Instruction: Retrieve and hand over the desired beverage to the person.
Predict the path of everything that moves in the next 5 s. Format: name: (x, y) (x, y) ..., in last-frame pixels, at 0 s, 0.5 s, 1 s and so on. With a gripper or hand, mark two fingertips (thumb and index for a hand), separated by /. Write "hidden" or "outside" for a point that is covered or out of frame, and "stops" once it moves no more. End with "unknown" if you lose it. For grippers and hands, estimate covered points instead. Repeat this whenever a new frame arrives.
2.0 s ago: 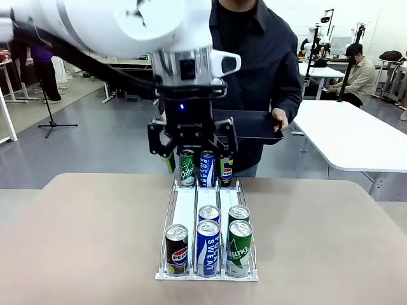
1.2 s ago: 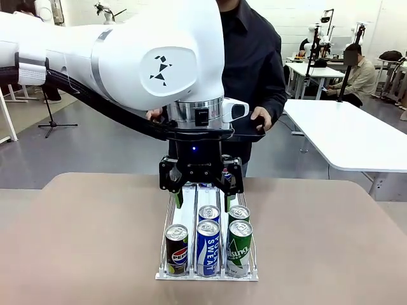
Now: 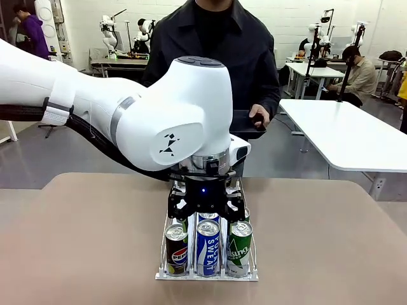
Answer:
blue Pocari Sweat can: (207, 248) (207, 248) (207, 248) (207, 248) (207, 248) (207, 248) (207, 248) (207, 233) (203, 171) (204, 128) (205, 125)
blue Pocari Sweat can: (209, 231) (209, 231) (209, 231) (209, 231) (209, 231) (209, 231) (209, 231) (209, 233) (208, 248) stops
black serving tray: (207, 123) (204, 123) (205, 123) (205, 124) (205, 124) (205, 124) (205, 124) (205, 124) (203, 124) (203, 124) (202, 131)
hand on the left: outside outside outside outside outside outside outside outside (145, 121)/(153, 128) (144, 120)/(153, 127) (137, 125)/(146, 134)
hand on the right: (251, 116)/(256, 125) (248, 116)/(253, 125) (250, 117)/(254, 125) (251, 117)/(254, 125) (251, 116)/(254, 124) (251, 116)/(254, 125) (251, 116)/(254, 124) (249, 116)/(253, 123) (249, 115)/(252, 123) (248, 115)/(251, 122) (258, 122)/(255, 131)
robot's left gripper: (228, 232)/(188, 229) (226, 237)/(187, 234) (226, 235)/(188, 233) (226, 233)/(188, 231) (224, 232)/(191, 230) (220, 233)/(196, 231) (220, 233)/(197, 232) (221, 216)/(198, 213) (219, 150)/(191, 147) (220, 104)/(191, 102) (221, 101)/(192, 99)

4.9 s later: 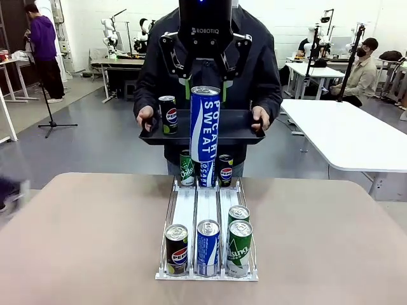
blue Pocari Sweat can: (205, 125) (205, 125) (205, 125) (209, 125) (212, 125) (213, 127) (212, 131) (216, 132) (223, 130) (233, 107) (242, 104)
black serving tray: (202, 127) (202, 146) (200, 151) (199, 150) (198, 149) (198, 147) (199, 145) (202, 146) (210, 144) (223, 121) (231, 117)
black Pepsi can: (169, 115) (161, 130) (157, 135) (157, 134) (156, 133) (157, 130) (158, 128) (162, 130) (170, 128) (185, 107) (199, 103)
hand on the left: (139, 122)/(149, 130) (126, 138)/(137, 149) (121, 142)/(132, 154) (120, 140)/(132, 153) (120, 139)/(131, 152) (121, 136)/(132, 150) (122, 134)/(134, 147) (126, 136)/(137, 148) (135, 134)/(146, 146) (153, 116)/(163, 123) (169, 112)/(178, 117)
hand on the right: (256, 119)/(252, 126) (270, 135)/(266, 148) (272, 142)/(268, 156) (271, 141)/(267, 155) (271, 140)/(267, 154) (271, 138)/(266, 152) (271, 136)/(266, 150) (273, 137)/(269, 151) (279, 135)/(274, 148) (291, 118)/(280, 125) (292, 113)/(282, 120)
robot's left gripper: (221, 100)/(192, 98) (221, 101)/(193, 99) (221, 101)/(193, 99) (223, 102)/(196, 100) (228, 102)/(205, 101) (226, 114)/(204, 112) (230, 111)/(200, 110) (234, 108)/(198, 106) (237, 93)/(199, 91) (176, 50)/(139, 47) (93, 83)/(65, 85)

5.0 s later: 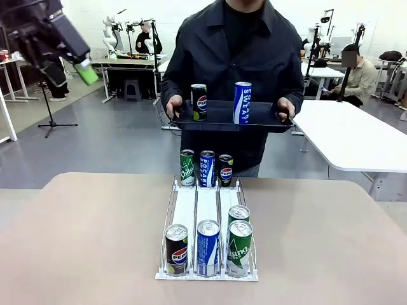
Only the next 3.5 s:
blue Pocari Sweat can: (242, 104) (246, 104) (262, 101) (278, 99) (308, 105) (338, 112) (357, 124) (361, 132)
black serving tray: (231, 117) (235, 117) (247, 116) (259, 115) (295, 120) (330, 126) (350, 138) (354, 145)
black Pepsi can: (199, 103) (202, 103) (223, 104) (244, 105) (289, 114) (335, 122) (363, 136) (369, 144)
hand on the left: (169, 112)/(178, 117) (171, 114)/(180, 118) (196, 112)/(204, 122) (220, 110)/(228, 126) (278, 122)/(282, 135) (337, 135)/(336, 143) (370, 150)/(367, 157) (376, 157)/(372, 164)
hand on the right: (292, 113)/(282, 120) (295, 111)/(286, 119) (294, 105)/(287, 112) (293, 98)/(287, 104) (306, 103)/(301, 108) (320, 108)/(314, 113) (329, 117)/(325, 122) (334, 120)/(332, 126)
robot's left gripper: (93, 83)/(65, 85) (63, 77)/(41, 84) (67, 75)/(45, 80) stops

